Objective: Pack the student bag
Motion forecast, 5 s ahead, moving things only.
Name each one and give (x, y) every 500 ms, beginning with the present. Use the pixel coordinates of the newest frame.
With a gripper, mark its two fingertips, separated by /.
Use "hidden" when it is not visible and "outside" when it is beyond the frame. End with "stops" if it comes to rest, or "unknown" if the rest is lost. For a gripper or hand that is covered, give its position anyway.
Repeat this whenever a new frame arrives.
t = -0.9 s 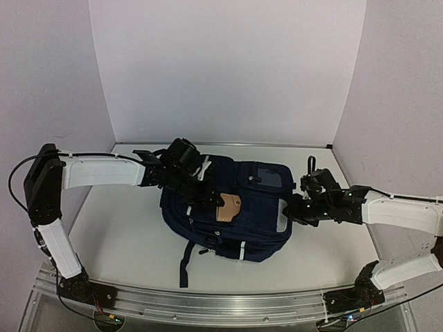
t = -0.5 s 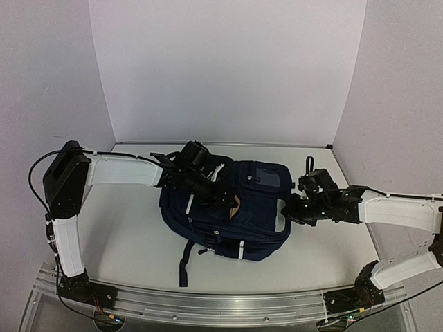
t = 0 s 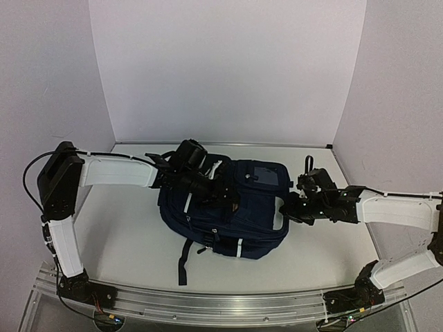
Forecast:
left gripper: (233, 205)/(236, 199) (193, 183)/(201, 168) (187, 189)/(192, 182) (185, 193)/(191, 187) (192, 197)/(198, 191) (204, 201)/(211, 195) (223, 206)/(227, 200) (240, 208)/(243, 203) (245, 209)/(246, 204) (246, 209)/(247, 204) (242, 206)/(242, 201)
right gripper: (279, 211)/(280, 207) (278, 204)/(276, 200) (253, 196)/(250, 189) (238, 205)/(237, 199) (247, 207)/(247, 201) (273, 203)/(274, 199) (288, 205)/(289, 200) (290, 205)/(290, 200) (284, 180)/(283, 172) (251, 194)/(249, 187) (241, 200)/(240, 195)

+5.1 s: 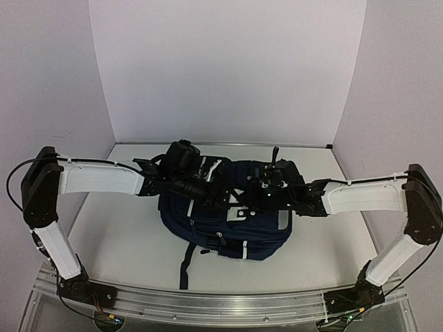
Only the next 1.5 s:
left gripper: (241, 205)/(241, 201) (195, 185)/(201, 176) (155, 164)/(165, 155) (116, 147)/(122, 141)
right gripper: (241, 201)/(239, 196) (239, 197)/(237, 192) (263, 177)/(261, 170) (311, 154)/(308, 145)

